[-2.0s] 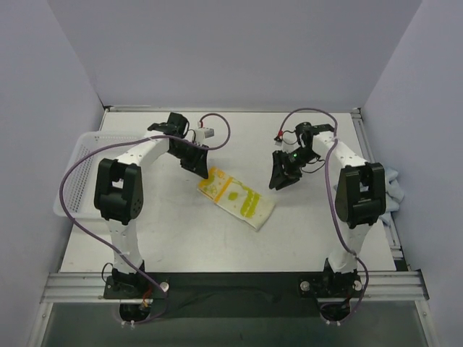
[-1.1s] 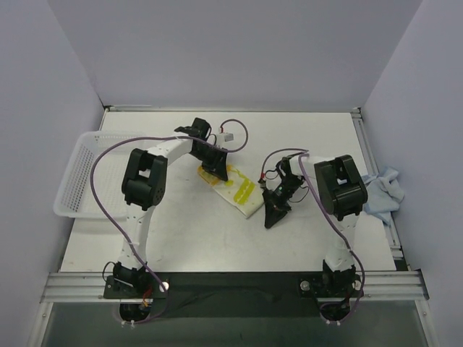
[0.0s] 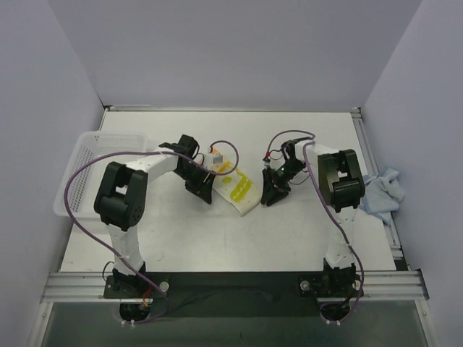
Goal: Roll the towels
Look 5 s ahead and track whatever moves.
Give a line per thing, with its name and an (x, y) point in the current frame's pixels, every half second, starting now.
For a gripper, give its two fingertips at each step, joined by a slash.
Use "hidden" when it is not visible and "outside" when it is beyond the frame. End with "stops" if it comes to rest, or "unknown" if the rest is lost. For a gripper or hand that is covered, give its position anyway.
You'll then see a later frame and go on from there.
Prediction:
yellow and white towel: (232, 183) (236, 174) (237, 172) (238, 171) (237, 172) (238, 188) (237, 192) (236, 191) stops
robot's left gripper: (206, 199)/(211, 202) (216, 173)/(222, 174) (209, 167)/(216, 171) (225, 185)/(228, 198) (231, 196)/(231, 206) (227, 215)/(227, 215) (226, 207)/(226, 207) (226, 194)/(226, 194) (226, 193)/(227, 193) (221, 189)/(225, 193) (212, 176)/(218, 183)
robot's right gripper: (262, 203)/(267, 205) (252, 213)/(256, 214) (265, 179)/(271, 180) (241, 175)/(246, 176) (238, 183)/(242, 184) (240, 180)/(245, 181) (237, 190)/(241, 191) (237, 186)/(244, 188) (257, 169)/(262, 172) (244, 190)/(248, 192) (241, 186)/(245, 188)

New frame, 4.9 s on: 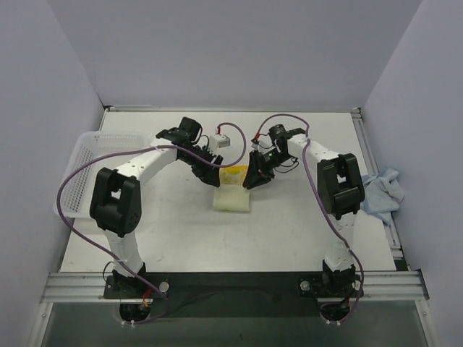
yellow and white towel: (232, 190) (233, 190) (233, 192) (234, 195) (234, 197) (233, 195) (230, 200) (230, 202) (230, 204) (228, 203) (221, 205)
robot's left gripper: (214, 179)/(220, 185) (216, 199)/(218, 211) (228, 199)/(227, 209) (229, 211)/(229, 212) (227, 211)/(227, 212) (228, 210)/(229, 210) (227, 215)/(227, 215) (225, 217)/(225, 217) (216, 206)/(219, 206) (188, 155)/(193, 156) (180, 191)/(186, 200)
robot's right gripper: (243, 186)/(247, 188) (231, 188)/(235, 189) (233, 193)/(236, 194) (242, 177)/(250, 179) (281, 162)/(295, 157) (264, 216)/(268, 198) (238, 218)/(237, 201) (237, 218)/(237, 212) (235, 219)/(235, 217) (234, 216)/(234, 215) (223, 219)/(224, 218)

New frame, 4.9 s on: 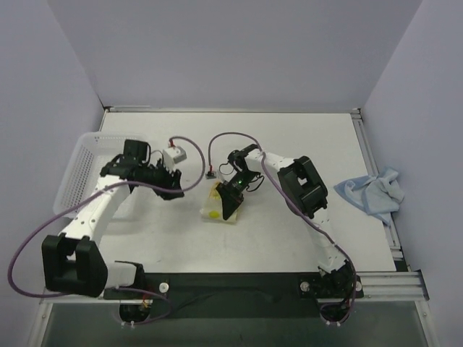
yellow and white towel: (221, 205) (218, 208) (216, 209) (216, 210) (214, 202) (213, 202) (213, 202) (216, 205) (221, 214) stops
robot's left gripper: (179, 186)/(185, 194) (206, 219)/(206, 235) (211, 218)/(210, 224) (212, 224)/(212, 225) (211, 212)/(212, 213) (213, 212)/(213, 212) (213, 212)/(213, 213) (212, 212)/(213, 212) (190, 174)/(192, 176) (171, 169)/(176, 174) (213, 214)/(213, 228)
robot's right gripper: (224, 218)/(224, 218) (219, 224)/(220, 224) (220, 224)/(220, 223) (230, 202)/(233, 199) (262, 190)/(267, 184) (236, 218)/(237, 204) (222, 216)/(222, 204) (220, 214)/(219, 211) (225, 226)/(225, 224) (221, 222)/(222, 222) (221, 223)/(221, 224)

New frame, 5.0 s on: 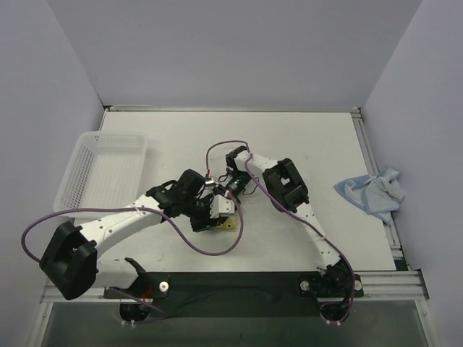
yellow and white towel: (220, 215) (221, 215) (220, 222) (219, 219) (219, 217) (218, 215) (217, 213) (215, 211) stops
robot's left gripper: (214, 215)/(214, 229) (216, 222)/(216, 224) (216, 228)/(216, 230) (217, 222)/(217, 223) (216, 219)/(217, 219) (216, 217)/(217, 216) (214, 211)/(215, 211) (191, 168)/(195, 167) (157, 148)/(163, 151) (196, 199)/(194, 215) (217, 200)/(212, 214)
robot's right gripper: (221, 223)/(221, 224) (222, 223)/(223, 224) (238, 185)/(242, 183) (258, 194)/(263, 192) (240, 208)/(245, 195) (226, 224)/(224, 205) (224, 216)/(224, 214) (222, 214)/(221, 210) (218, 212)/(219, 210) stops

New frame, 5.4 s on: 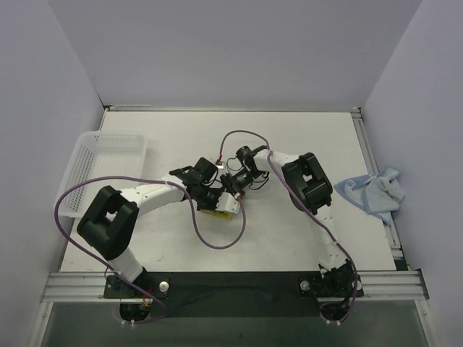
yellow and white towel: (216, 208) (216, 206) (216, 205) (214, 207) (214, 206) (186, 184) (135, 145) (128, 148) (130, 159) (131, 167) (131, 166)
robot's left gripper: (218, 206)/(217, 210) (218, 204)/(217, 207) (218, 203)/(218, 206) (215, 202)/(216, 213) (216, 203)/(216, 213) (206, 202)/(208, 206) (138, 138)/(144, 139) (124, 161)/(129, 160) (129, 169)/(134, 168) (126, 170)/(140, 168) (117, 165)/(138, 163)
robot's right gripper: (221, 210)/(223, 210) (238, 190)/(244, 191) (228, 207)/(232, 207) (229, 207)/(230, 208) (229, 205)/(230, 205) (237, 187)/(247, 192) (265, 171)/(277, 177) (268, 175)/(281, 181) (271, 181)/(284, 188) (272, 181)/(284, 188) (274, 175)/(287, 180)

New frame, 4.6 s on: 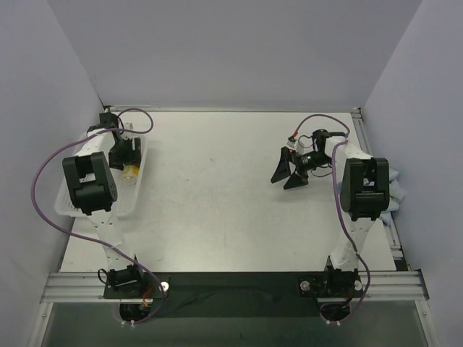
robot's left gripper: (124, 170)/(141, 167) (113, 158)/(135, 157) (111, 150)/(129, 149) (123, 166)/(130, 165) (127, 168)/(135, 168) (127, 167)/(137, 167) (131, 162)/(139, 163) (134, 173)/(141, 173) (142, 166)/(142, 166) (139, 174)/(140, 174) (137, 171)/(137, 170)
robot's right gripper: (272, 181)/(284, 188) (277, 170)/(292, 174) (312, 169)/(331, 174) (312, 175)/(330, 180) (312, 176)/(331, 181) (313, 175)/(331, 180) (312, 175)/(330, 180) stops

